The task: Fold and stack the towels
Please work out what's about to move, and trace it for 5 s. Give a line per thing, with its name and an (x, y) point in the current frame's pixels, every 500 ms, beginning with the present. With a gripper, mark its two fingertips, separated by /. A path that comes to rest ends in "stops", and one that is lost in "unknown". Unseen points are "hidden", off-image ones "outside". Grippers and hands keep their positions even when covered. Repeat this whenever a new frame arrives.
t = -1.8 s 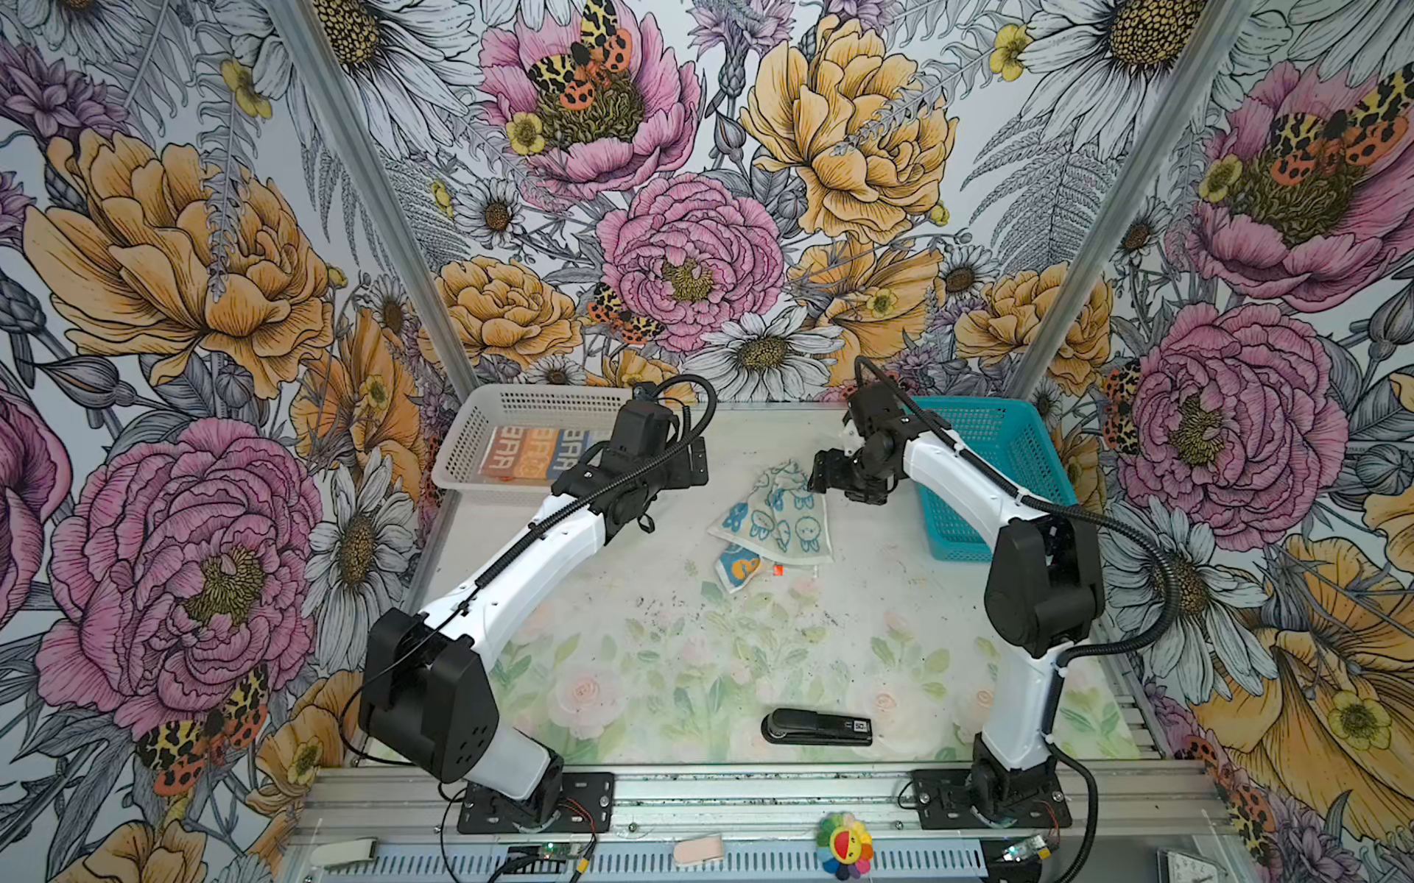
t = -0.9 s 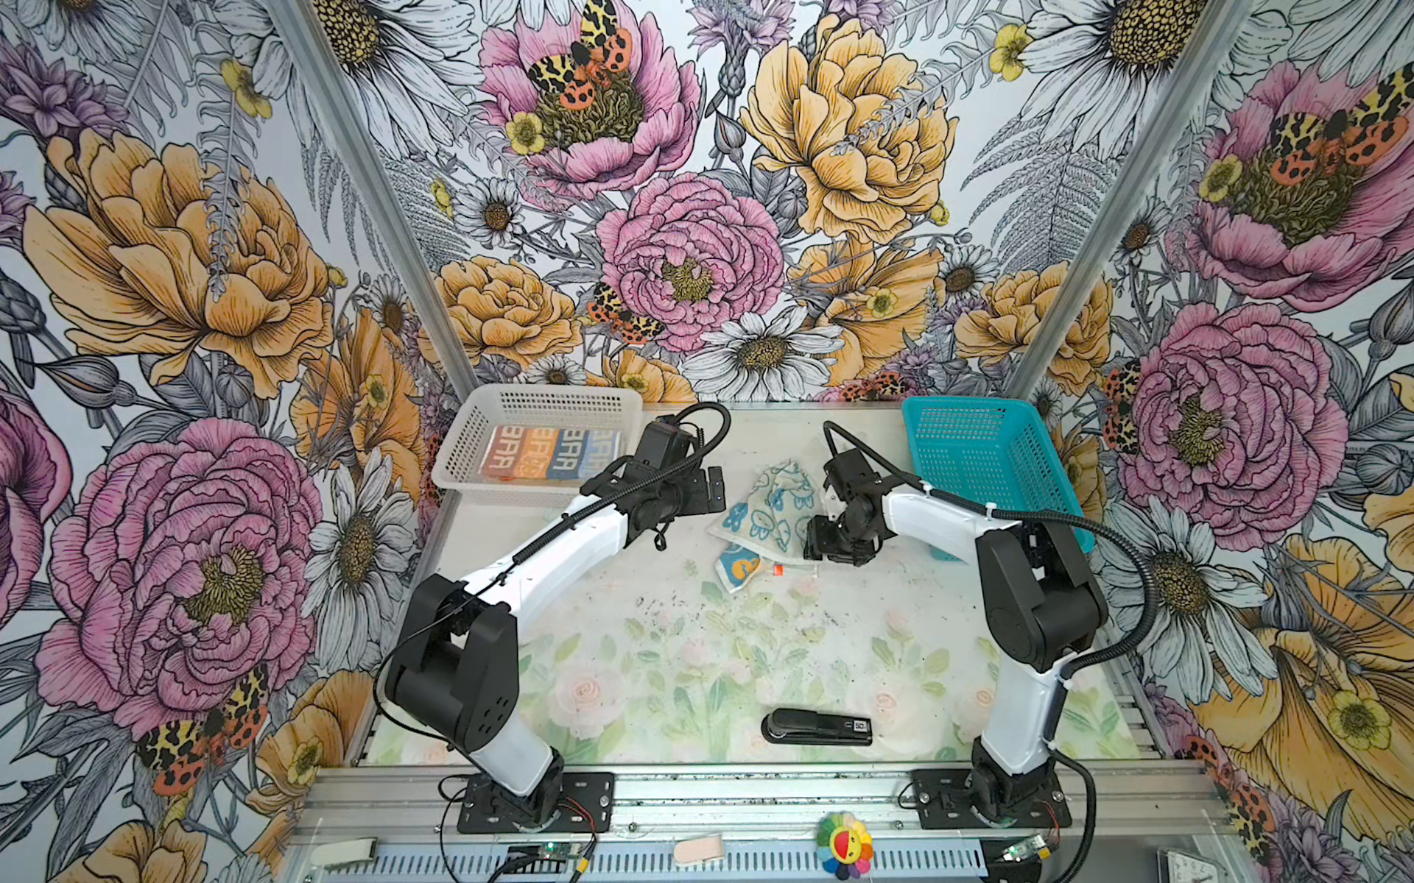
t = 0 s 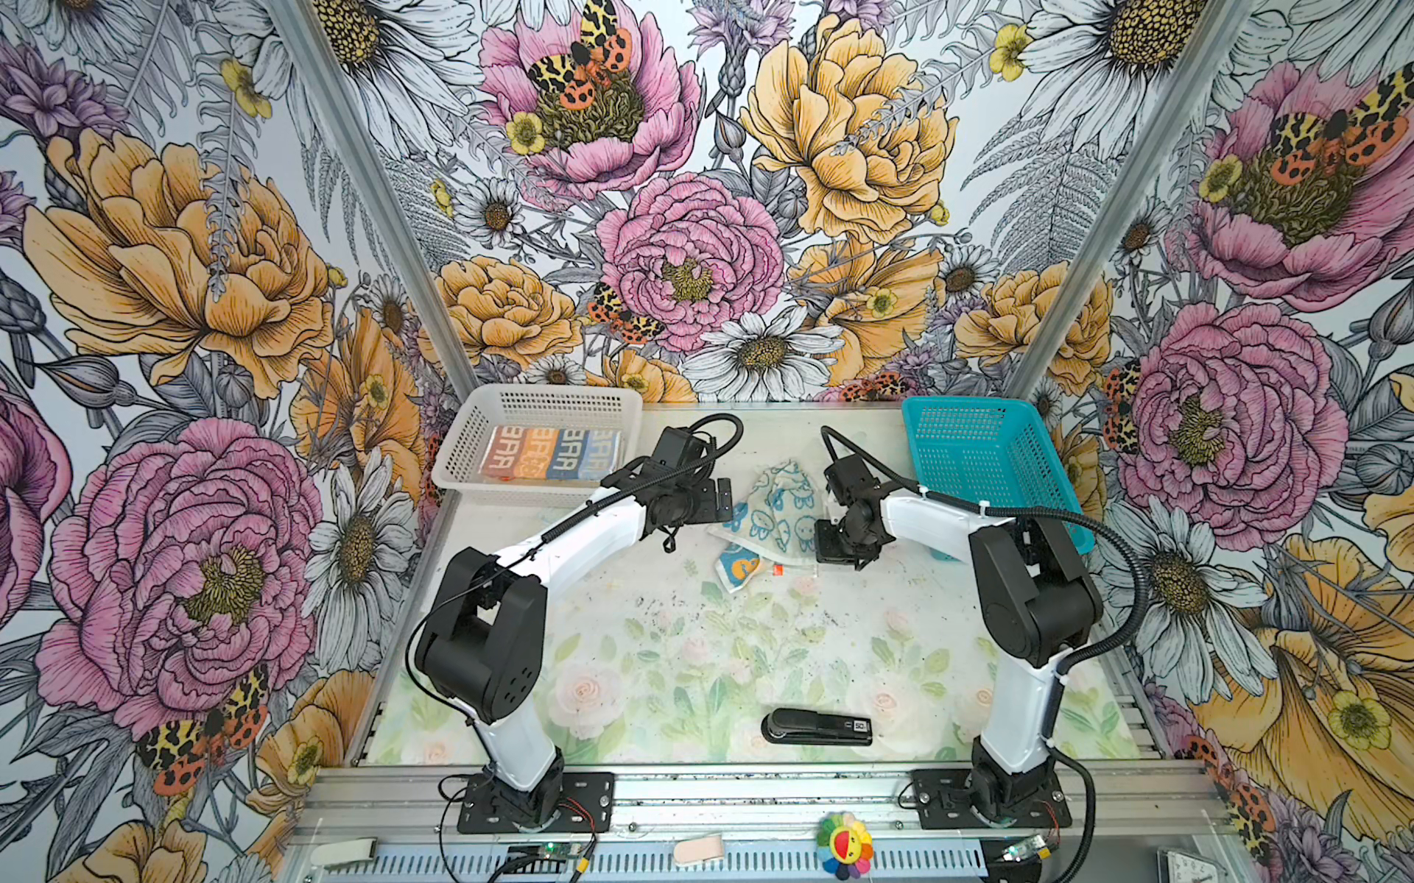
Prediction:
blue and cream rabbit towel: (771, 525) (772, 524) (776, 522) (783, 521) (786, 520) (785, 519) (783, 499) (774, 430) (772, 459) (768, 495) (762, 522)
left gripper: (716, 523)/(729, 521) (725, 534)/(732, 532) (733, 538)/(735, 536) (739, 539)/(741, 536) (743, 542)/(745, 540) (739, 533)/(742, 531) (729, 460)/(732, 457) (703, 351)/(705, 347) (687, 340)/(690, 336) (688, 362)/(692, 359) (701, 417)/(703, 415)
right gripper: (817, 558)/(820, 561) (820, 549)/(822, 551) (832, 543)/(834, 545) (848, 544)/(850, 546) (850, 543)/(852, 545) (849, 538)/(851, 541) (848, 469)/(851, 472) (864, 356)/(867, 361) (888, 349)/(890, 353) (878, 366)/(881, 370) (838, 414)/(840, 417)

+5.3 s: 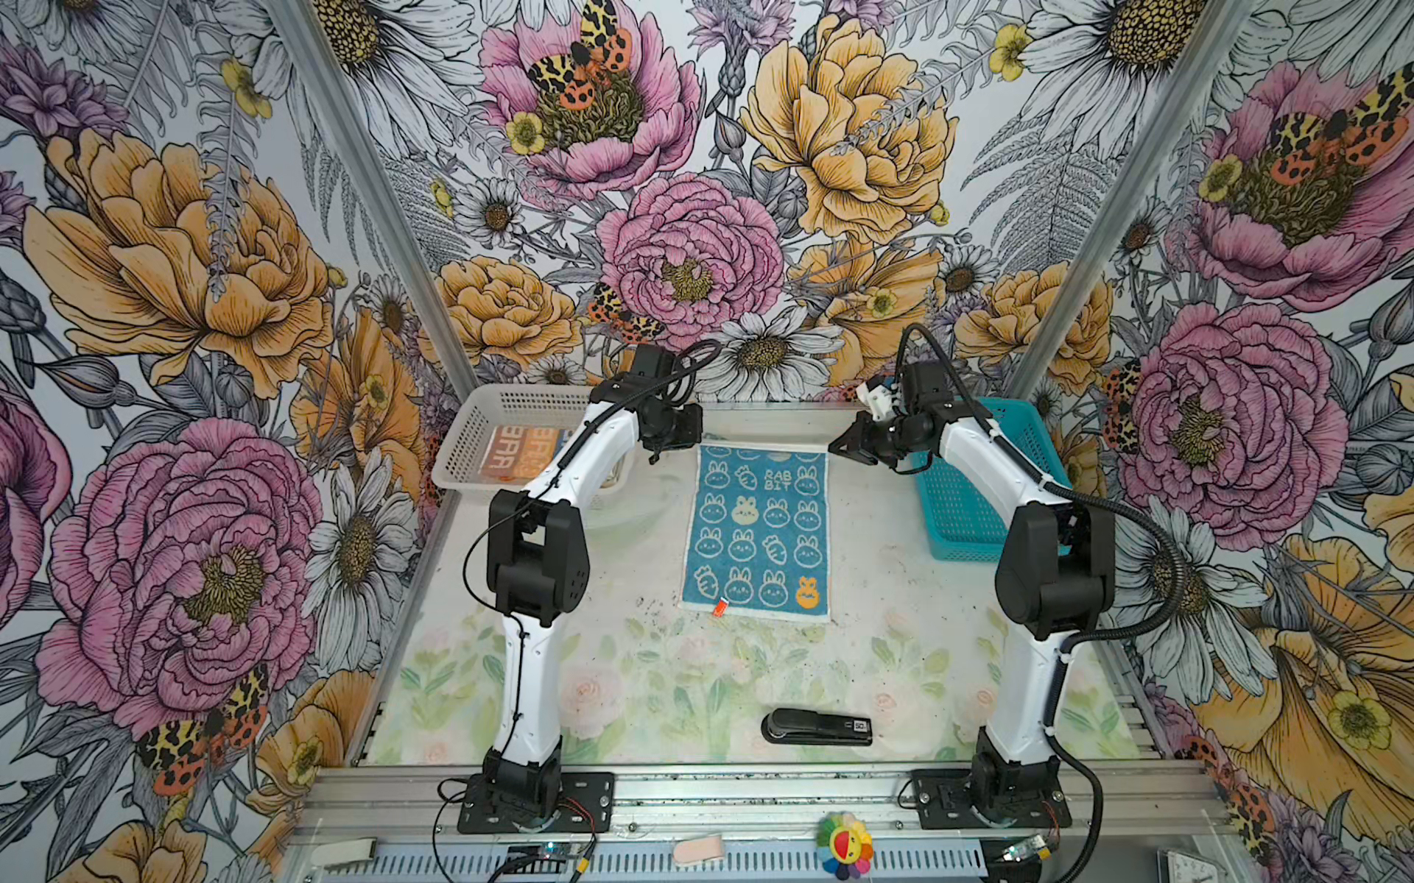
left gripper: (698, 444)/(700, 441) (700, 515)/(702, 513) (704, 553)/(706, 551) (707, 528)/(709, 526) (707, 497)/(709, 494) (705, 521)/(707, 518) (705, 561)/(707, 558) (705, 546)/(708, 544) (702, 543)/(704, 541) (707, 567)/(709, 565) (709, 574)/(711, 572)
right gripper: (828, 446)/(831, 450) (824, 522)/(827, 525) (821, 561)/(823, 563) (824, 533)/(826, 536) (830, 499)/(833, 501) (829, 528)/(831, 530) (822, 576)/(824, 578) (823, 565)/(825, 567) (826, 558)/(828, 560) (826, 579)/(828, 581) (826, 582)/(828, 584)

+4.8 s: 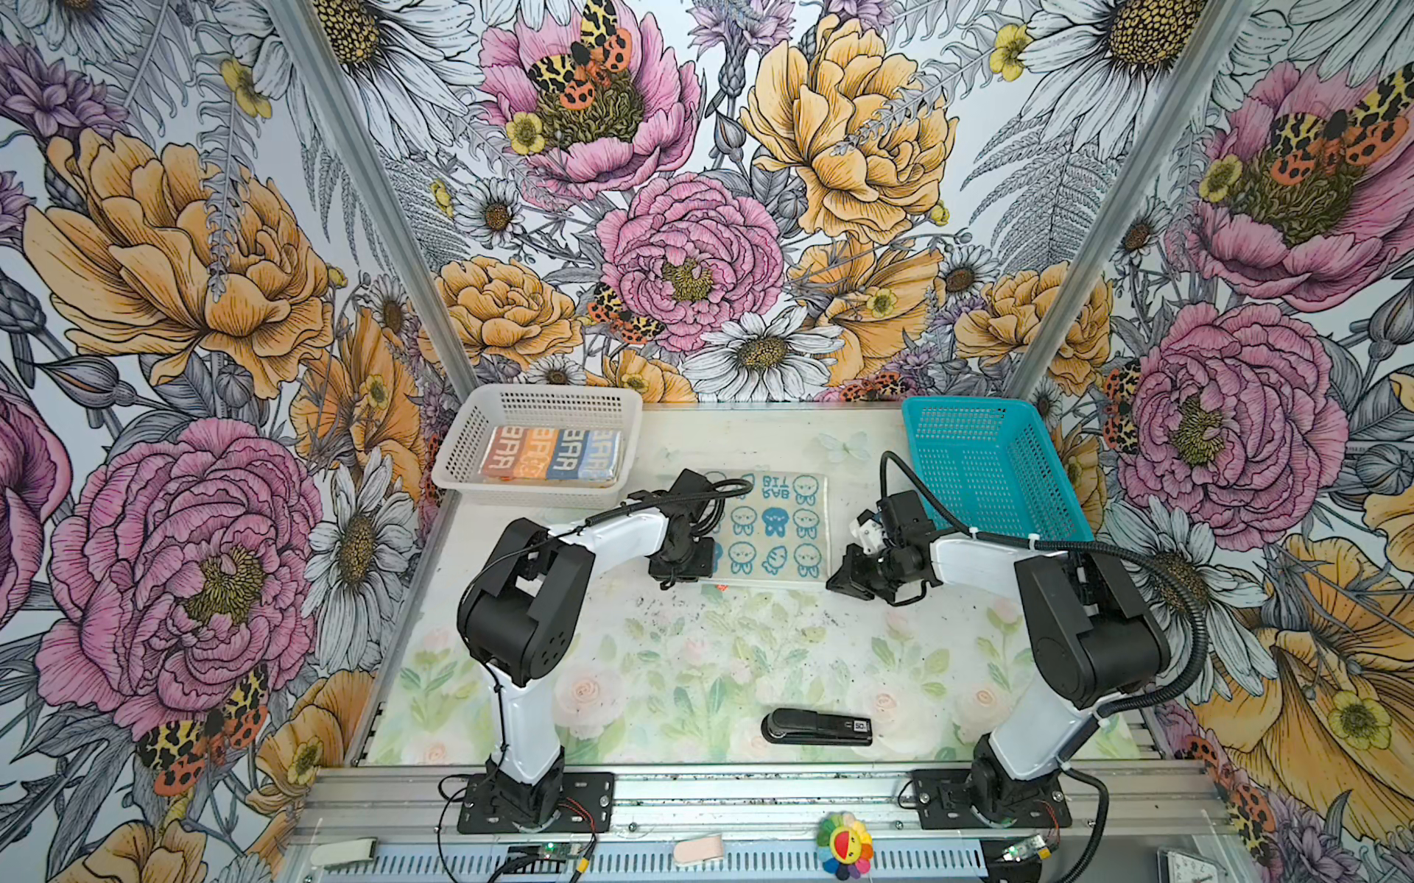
left gripper: (709, 574)/(711, 572) (708, 574)/(710, 572) (704, 567)/(716, 564) (703, 502)/(727, 492) (708, 472)/(743, 454) (706, 475)/(740, 457) (709, 476)/(740, 461) (714, 479)/(742, 468) (715, 542)/(742, 532) (729, 539)/(755, 528) (745, 520)/(771, 507)
right gripper: (826, 583)/(828, 585) (826, 581)/(828, 583) (822, 573)/(838, 579) (805, 501)/(834, 515) (780, 460)/(808, 487) (777, 460)/(804, 489) (786, 471)/(814, 496) (795, 483)/(826, 505) (786, 505)/(817, 527) (796, 497)/(825, 514) (810, 481)/(837, 492)

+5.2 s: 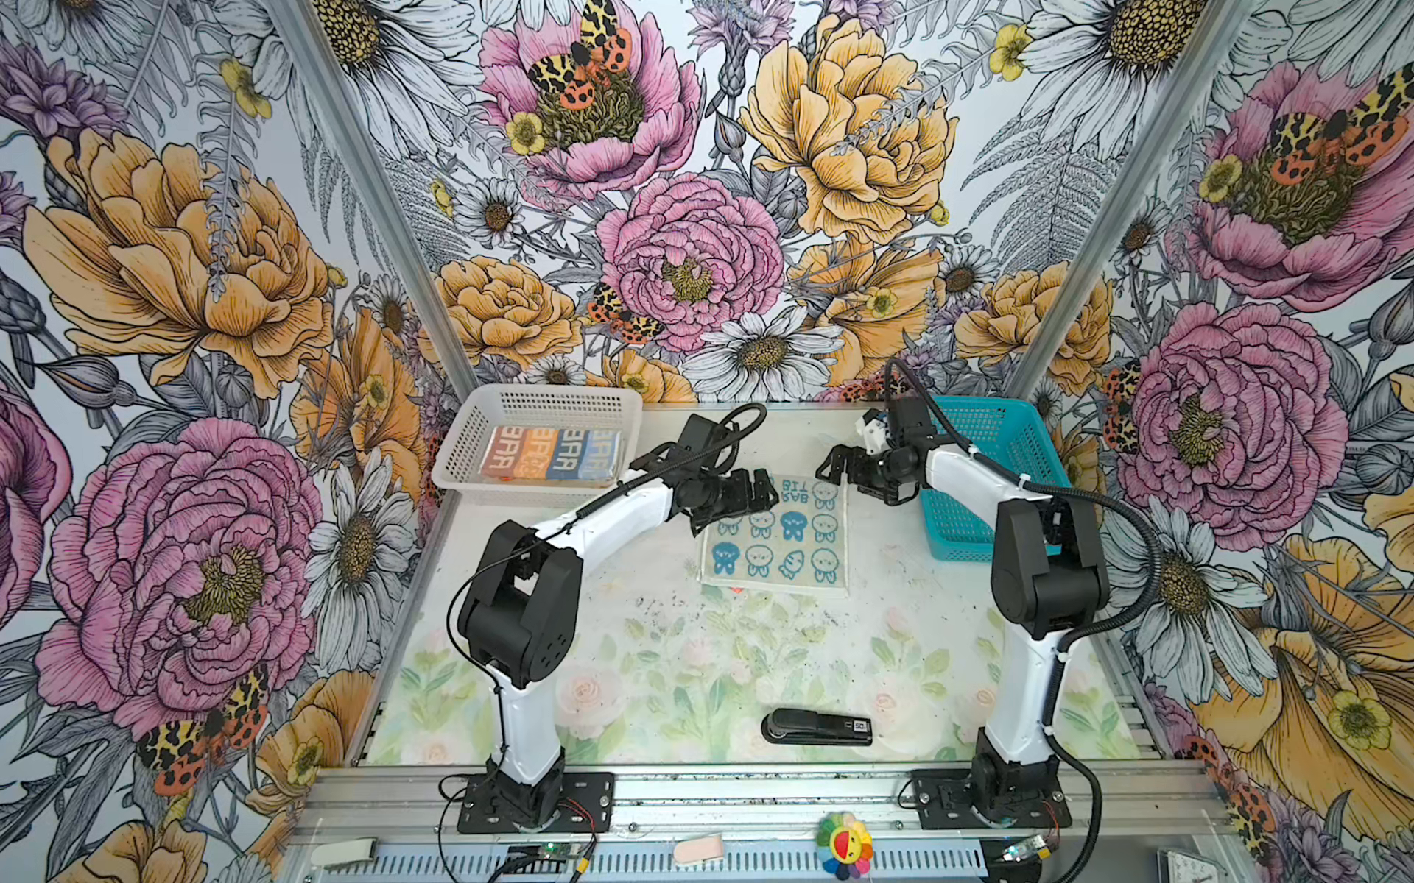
left gripper: (751, 512)/(778, 499) (736, 486)/(762, 477) (736, 486)/(762, 477) (733, 485)/(759, 476) (722, 479)/(744, 472) (714, 469)/(731, 462) (715, 473)/(728, 468) (716, 475)/(723, 471) (716, 475)/(719, 472) stops

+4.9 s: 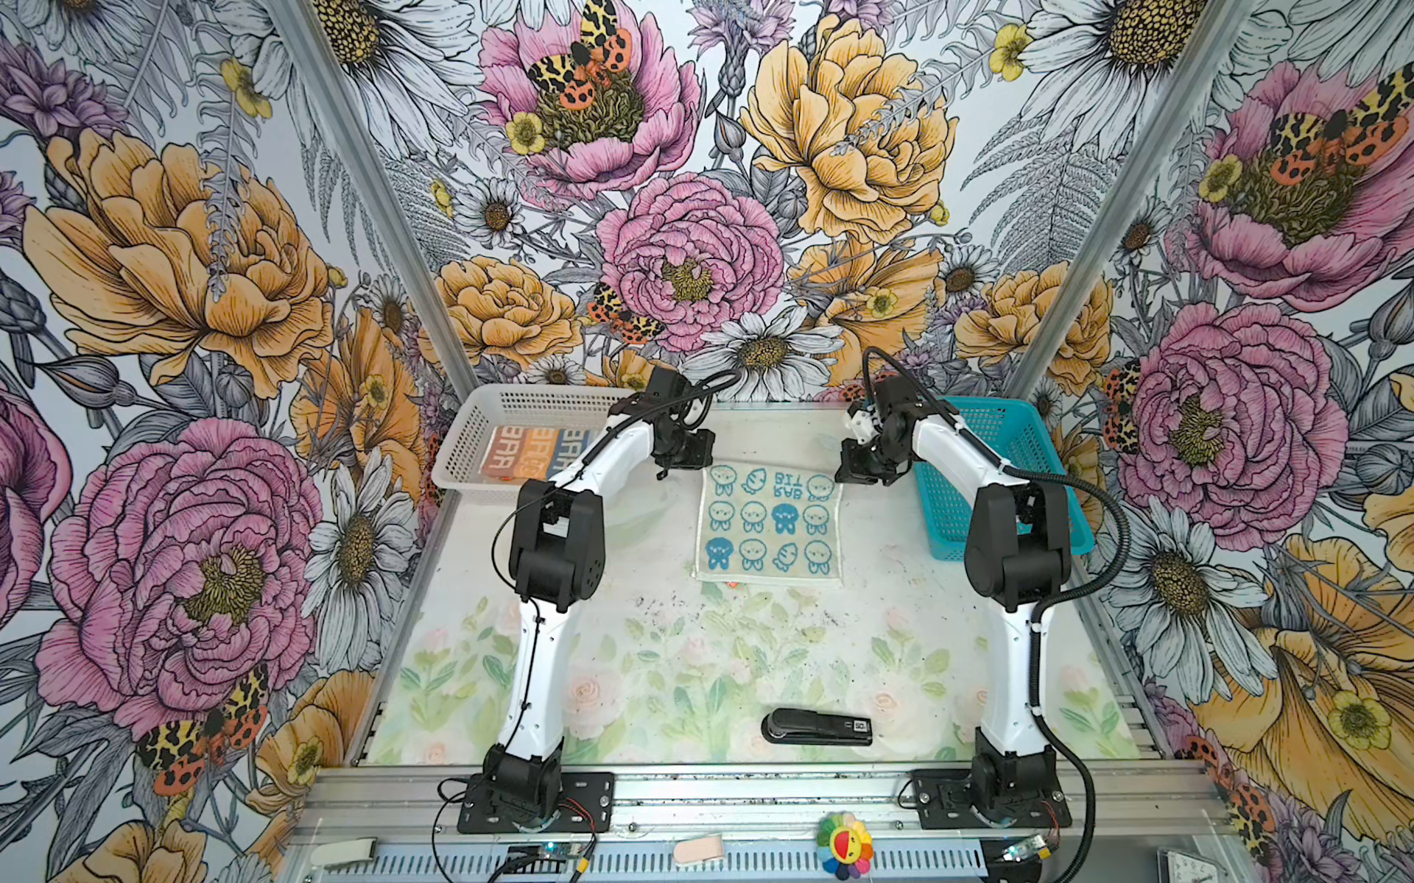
left gripper: (709, 466)/(711, 464) (703, 503)/(705, 501) (705, 541)/(707, 539) (704, 526)/(707, 524) (702, 513)/(704, 511) (700, 510)/(702, 508) (698, 519)/(700, 517) (699, 522)/(701, 520) (700, 528)/(703, 525) (704, 526)/(720, 519) (716, 520)/(746, 509)
right gripper: (835, 479)/(837, 481) (837, 516)/(839, 519) (836, 546)/(838, 548) (826, 535)/(828, 537) (827, 523)/(829, 525) (828, 526)/(830, 528) (825, 537)/(827, 540) (827, 534)/(829, 536) (828, 541)/(832, 544) (818, 534)/(833, 541) (798, 522)/(823, 531)

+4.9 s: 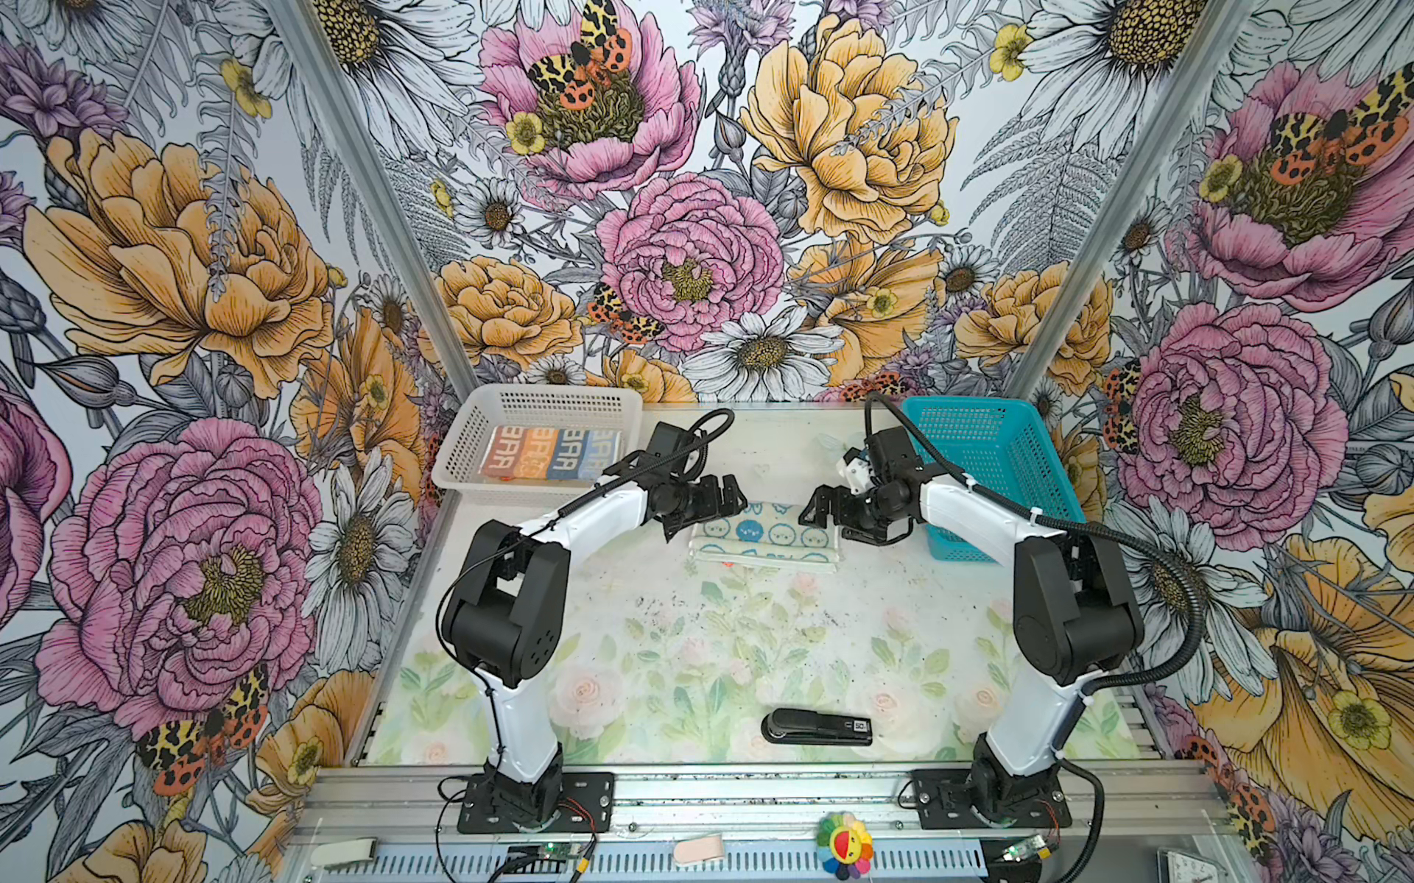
left gripper: (716, 517)/(747, 506) (716, 545)/(745, 532) (717, 532)/(747, 517) (720, 510)/(753, 479) (722, 539)/(751, 503) (723, 554)/(750, 517) (725, 533)/(750, 495) (727, 483)/(747, 443) (729, 512)/(751, 473) (725, 512)/(750, 480) (700, 486)/(731, 468)
right gripper: (800, 519)/(824, 528) (785, 544)/(814, 552) (783, 533)/(813, 544) (775, 501)/(809, 523) (765, 526)/(794, 551) (771, 537)/(800, 564) (791, 513)/(823, 541) (785, 463)/(812, 493) (775, 488)/(804, 514) (801, 489)/(828, 516) (824, 477)/(853, 506)

